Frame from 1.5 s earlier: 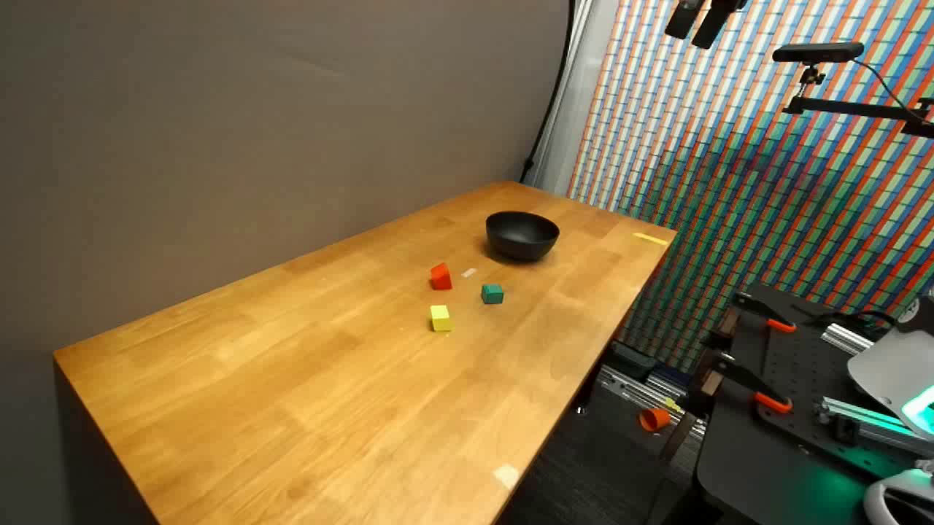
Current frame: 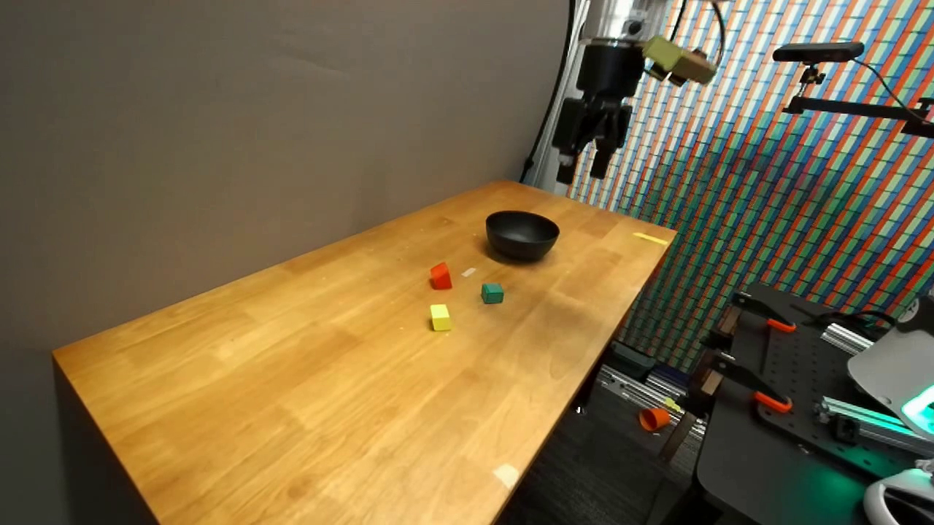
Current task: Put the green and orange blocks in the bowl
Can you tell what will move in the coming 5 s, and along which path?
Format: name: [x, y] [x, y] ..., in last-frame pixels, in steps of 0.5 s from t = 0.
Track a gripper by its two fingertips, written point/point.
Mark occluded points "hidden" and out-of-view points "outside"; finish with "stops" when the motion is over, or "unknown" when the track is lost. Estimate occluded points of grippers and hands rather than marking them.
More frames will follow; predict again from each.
green block: [492, 293] [492, 293] [492, 293] [492, 293] [492, 293] [510, 258] [532, 217] [547, 183] [531, 193] [509, 235] hidden
gripper: [595, 177]/[565, 182] [557, 239]/[527, 250] [529, 258]/[498, 271] [526, 270]/[493, 286] [519, 279]/[487, 296] [502, 289]/[485, 298] [525, 256]/[511, 264] [554, 176]/[540, 186] [542, 182]/[527, 190] [521, 200]/[489, 211] [475, 246]/[439, 256]

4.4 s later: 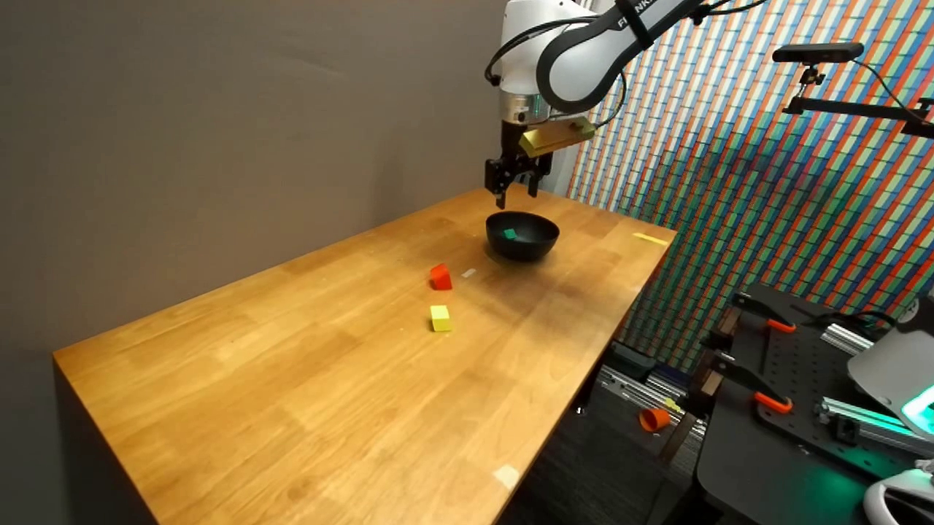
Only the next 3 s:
orange block: [441, 276] [441, 276] [441, 276] [441, 276] [454, 274] [488, 211] [521, 231]
gripper: [531, 195]/[503, 206] [481, 237]/[445, 246] [462, 267]/[427, 282] [456, 266]/[427, 283] [455, 271]/[442, 279] [490, 210]/[477, 218] [536, 179]/[511, 191]

